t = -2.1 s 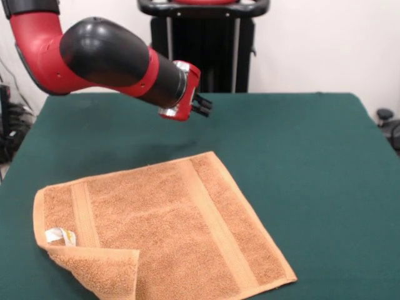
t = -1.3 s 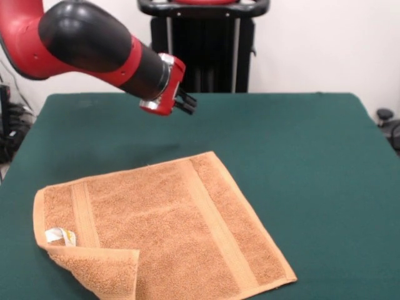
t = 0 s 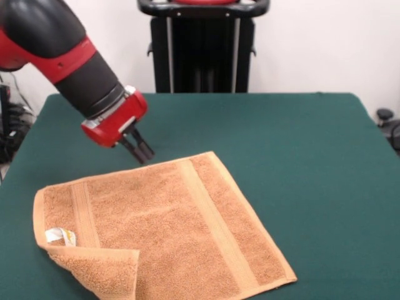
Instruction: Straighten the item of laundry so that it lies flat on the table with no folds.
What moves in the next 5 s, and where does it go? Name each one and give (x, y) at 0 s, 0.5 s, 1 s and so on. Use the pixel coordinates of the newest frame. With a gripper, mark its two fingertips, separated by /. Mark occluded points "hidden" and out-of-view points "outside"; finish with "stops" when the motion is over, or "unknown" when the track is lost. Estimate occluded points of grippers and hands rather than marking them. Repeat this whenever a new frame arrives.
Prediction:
gripper: (150, 156)/(150, 156) (125, 171)/(125, 171) (161, 177)/(161, 177) (203, 180)/(203, 180) (212, 154)/(212, 154) (202, 130)/(202, 130) (188, 130)/(188, 130) (174, 137)/(174, 137) (166, 162)/(166, 162) (166, 167)/(166, 167) (161, 176)/(161, 176)

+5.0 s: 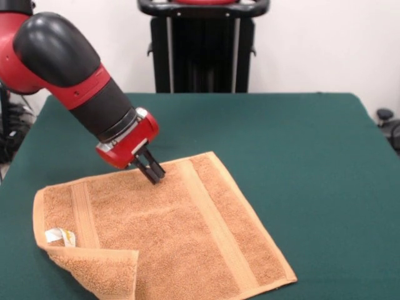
gripper: (161, 176)/(161, 176) (168, 174)/(168, 174) (178, 170)/(178, 170) (207, 172)/(207, 172) (233, 165)/(233, 165) (227, 161)/(227, 161) (197, 159)/(197, 159) (190, 159)/(190, 159) (189, 172)/(189, 172) (190, 175)/(190, 175) (212, 166)/(212, 166)

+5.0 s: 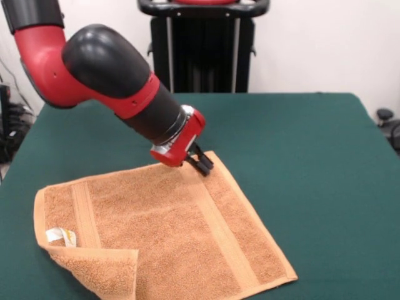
gripper: (210, 167)/(210, 167) (215, 159)/(215, 159) (213, 157)/(213, 157) (213, 155)/(213, 155) (206, 155)/(206, 155) (199, 156)/(199, 156) (188, 170)/(188, 170) (186, 177)/(186, 177) stops

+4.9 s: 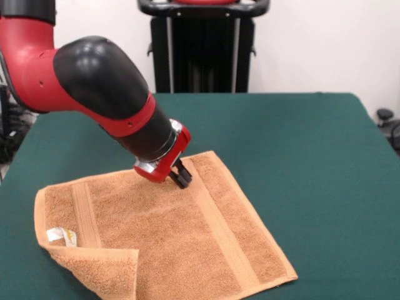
orange towel: (161, 230) (161, 230) (162, 229) (163, 226) (168, 217) (173, 209) stops
gripper: (188, 180)/(188, 180) (188, 179)/(188, 179) (188, 176)/(188, 176) (188, 173)/(188, 173) (191, 165)/(191, 165) (203, 151)/(203, 151) (219, 131)/(219, 131) (225, 117)/(225, 117) (213, 117)/(213, 117) (184, 120)/(184, 120) (159, 132)/(159, 132)

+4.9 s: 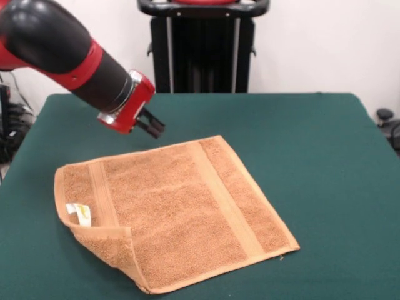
orange towel: (171, 209) (166, 213) (162, 216) stops
gripper: (162, 129)/(162, 129) (151, 150)/(151, 150) (113, 182)/(113, 182) (103, 189)/(103, 189) (116, 198)/(116, 198) (110, 197)/(110, 197) (93, 194)/(93, 194) (108, 198)/(108, 198) (125, 201)/(125, 201) (131, 207)/(131, 207) (126, 210)/(126, 210)

